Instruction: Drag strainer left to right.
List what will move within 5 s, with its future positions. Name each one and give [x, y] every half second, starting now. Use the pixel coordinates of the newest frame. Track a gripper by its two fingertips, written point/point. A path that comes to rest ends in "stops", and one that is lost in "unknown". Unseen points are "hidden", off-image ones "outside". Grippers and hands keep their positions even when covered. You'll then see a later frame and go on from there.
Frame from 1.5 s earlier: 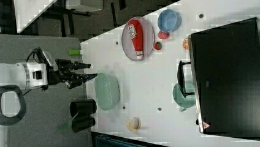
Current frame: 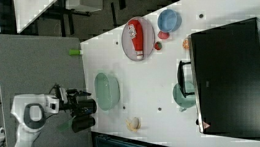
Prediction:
green oval strainer: [107, 91] [107, 91] [108, 91] [110, 91] [113, 91] [116, 90] [120, 89] [130, 88] [139, 86] [148, 86] [156, 86]
black robot gripper: [91, 94]/[91, 111] [94, 91]/[96, 106] [102, 88]/[105, 103] [113, 86]/[116, 101] [116, 85]/[119, 101] [119, 84]/[121, 100] [123, 82]/[125, 99] [135, 79]/[136, 98] [146, 76]/[147, 96] [156, 75]/[157, 95] [167, 73]/[168, 93]

